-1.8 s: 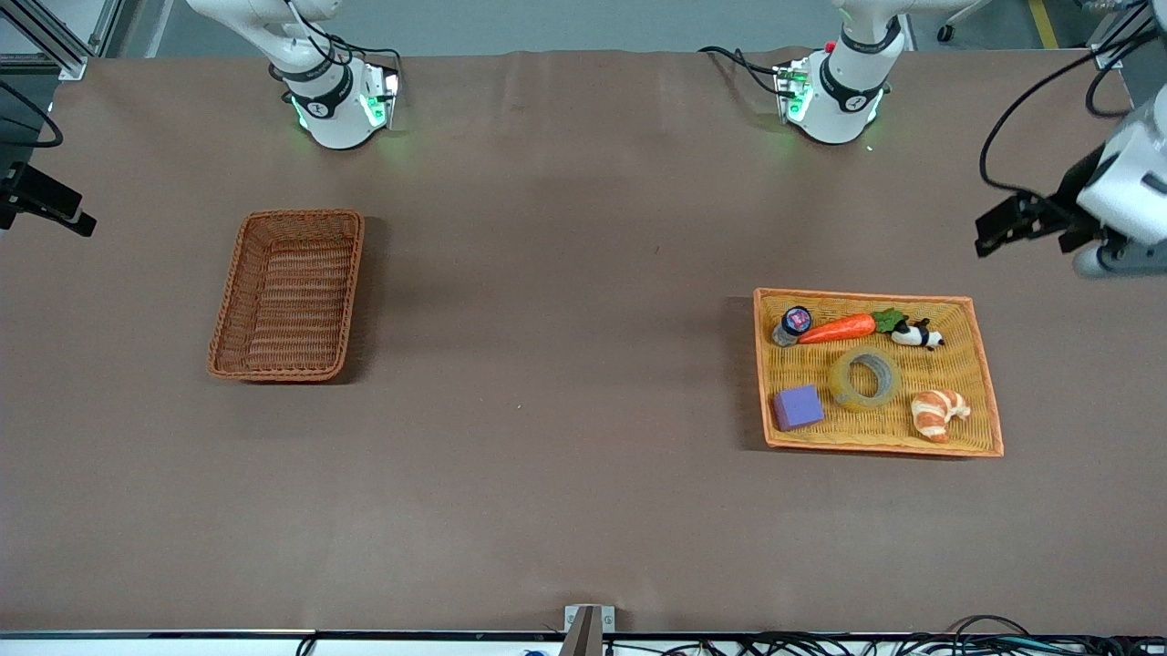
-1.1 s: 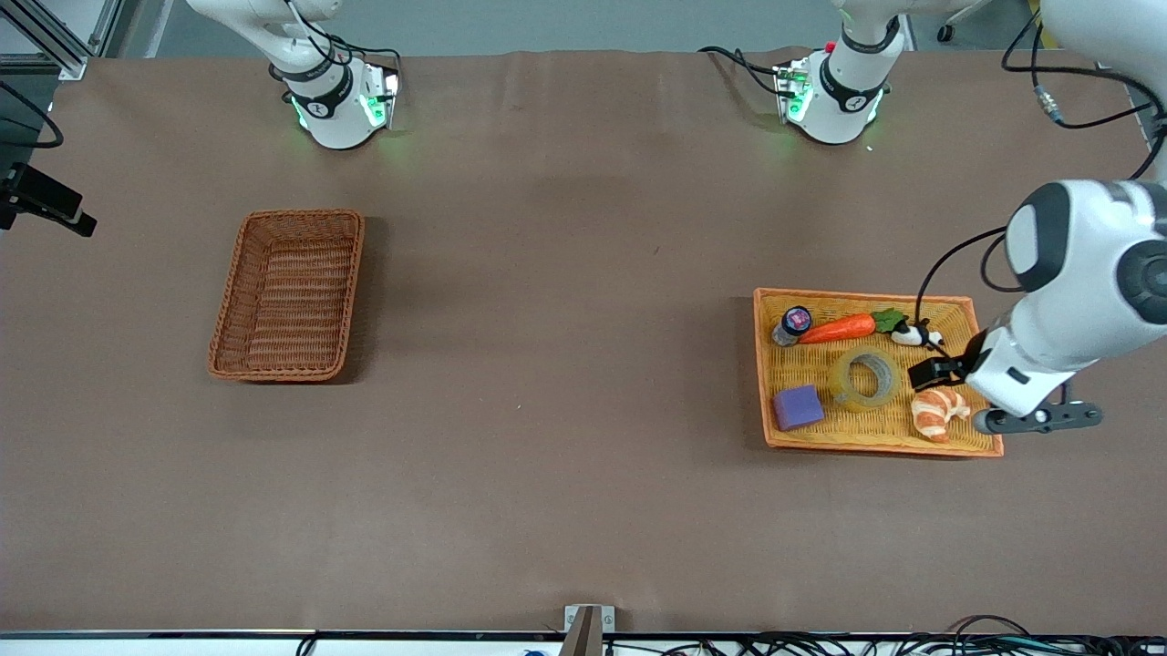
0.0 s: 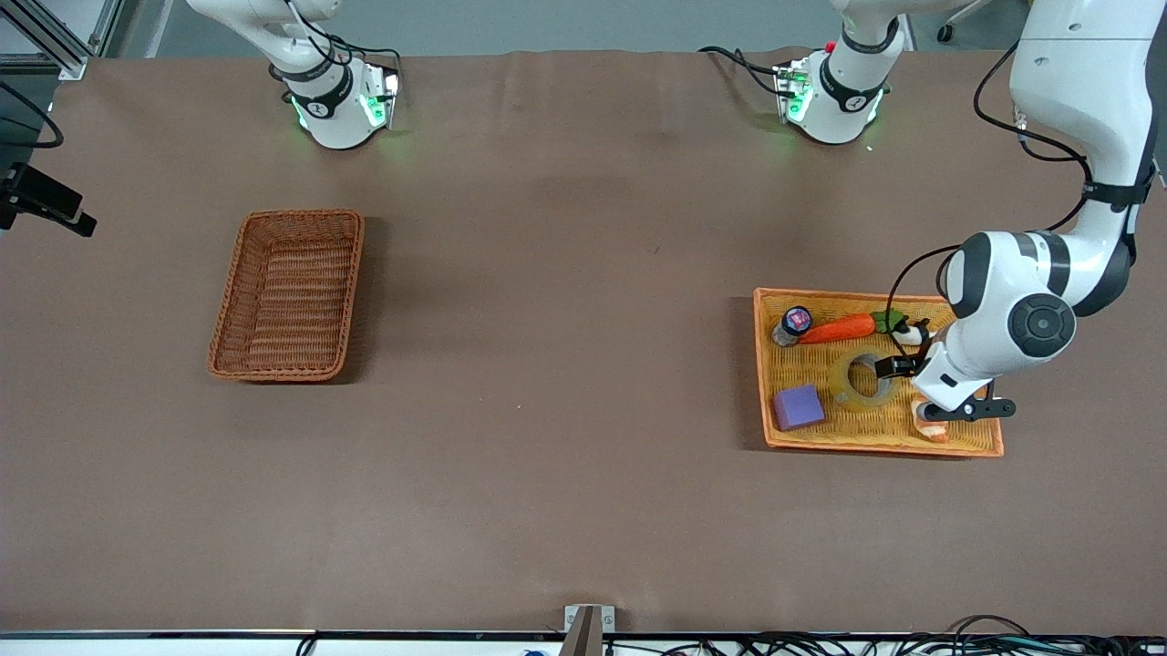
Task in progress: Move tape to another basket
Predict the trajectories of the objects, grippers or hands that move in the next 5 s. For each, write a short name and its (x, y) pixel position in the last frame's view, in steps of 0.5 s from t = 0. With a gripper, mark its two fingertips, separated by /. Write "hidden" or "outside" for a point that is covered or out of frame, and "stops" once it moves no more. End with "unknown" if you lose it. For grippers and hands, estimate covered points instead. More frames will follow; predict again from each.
yellowish tape roll: (864, 379) (864, 379) (864, 379) (828, 376) (783, 373) (682, 363) (572, 344) (534, 330) stops
robot's left gripper: (885, 373)/(937, 369) (876, 373)/(924, 369) (878, 372)/(899, 371) (914, 383)/(927, 382) (853, 371)/(868, 371) (688, 358)/(701, 356) (576, 333)/(587, 330) (549, 323)/(562, 321) (569, 354)/(615, 340) (820, 333)/(887, 305) (980, 266)/(1060, 255)
robot's right gripper: (15, 222)/(90, 229) (15, 222)/(90, 229) (15, 222)/(90, 229) (15, 222)/(90, 229) (15, 222)/(90, 229) (15, 223)/(90, 229) (15, 223)/(90, 229) (15, 223)/(90, 229) (31, 225)/(106, 229) (247, 282)/(316, 276) (435, 331)/(492, 323)

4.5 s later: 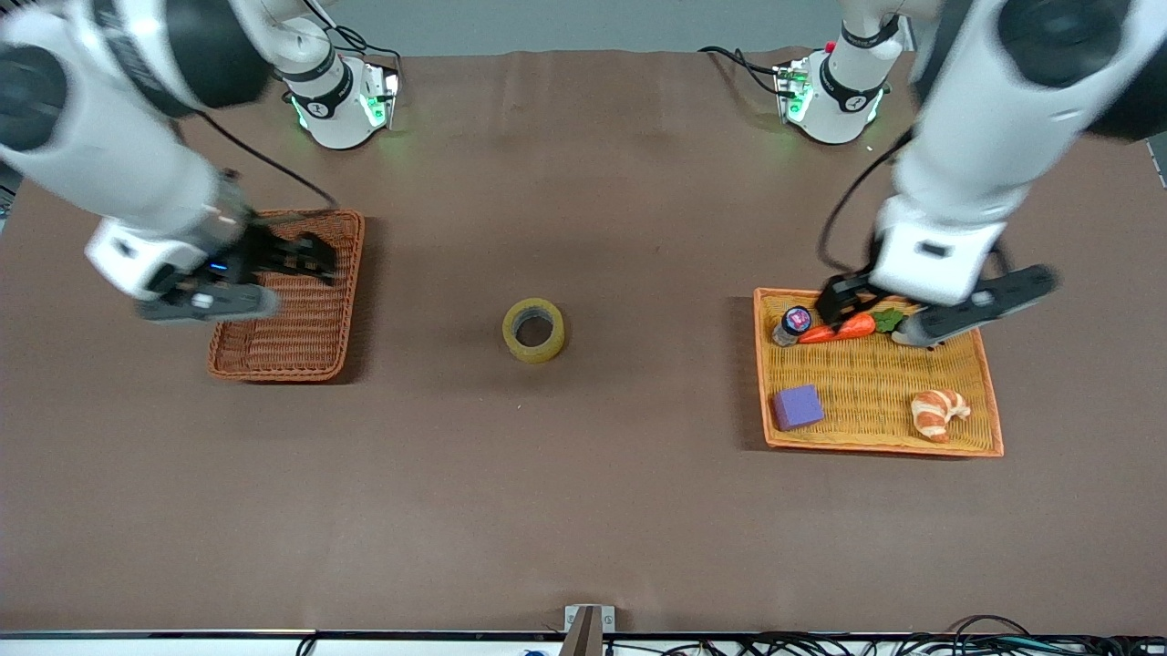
yellowish tape roll: (534, 330) (534, 330) (534, 330) (534, 330) (508, 328) (470, 324) (378, 316) (294, 294) (284, 281) (296, 283) (300, 287)
robot's left gripper: (833, 328)/(901, 301) (984, 265)/(1065, 254) (990, 234)/(1071, 229) (979, 232)/(1057, 228) stops
robot's right gripper: (260, 285)/(328, 279) (441, 334)/(497, 325) (479, 345)/(526, 335) (494, 334)/(540, 322) (496, 336)/(525, 329) (492, 333)/(503, 331) (345, 320)/(358, 319) (260, 300)/(272, 299) (251, 287)/(262, 285) (270, 292)/(281, 290) (226, 297)/(267, 290)

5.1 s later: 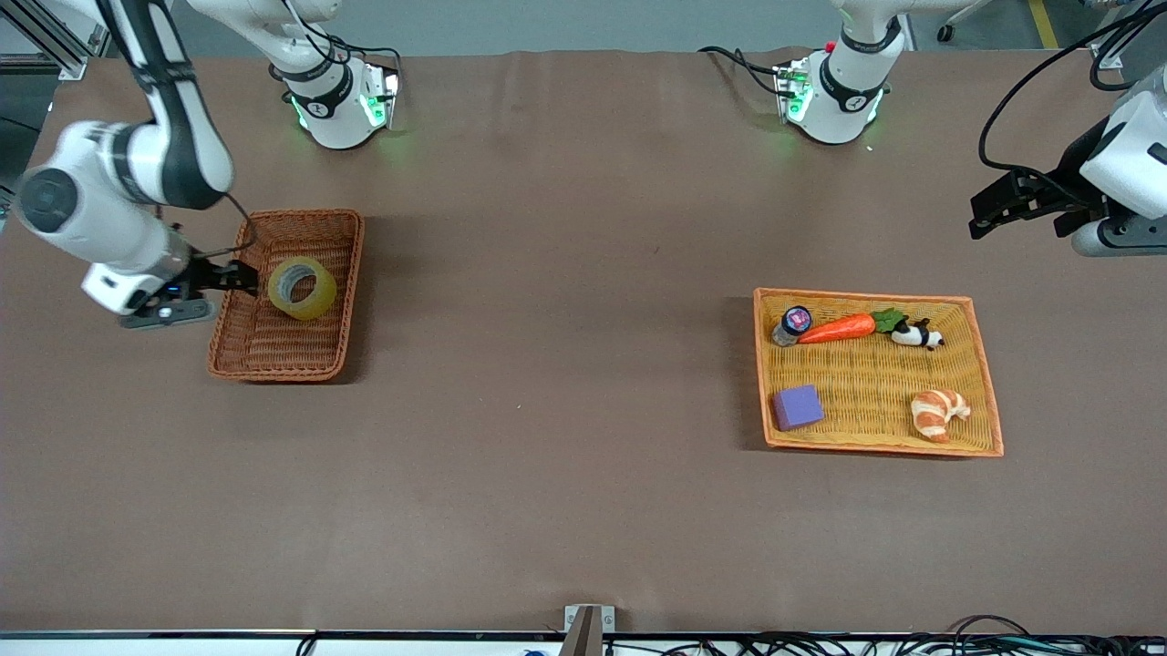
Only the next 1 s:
robot's right gripper: (205, 298)/(253, 291) (98, 278)/(163, 282) outside/(61, 237)

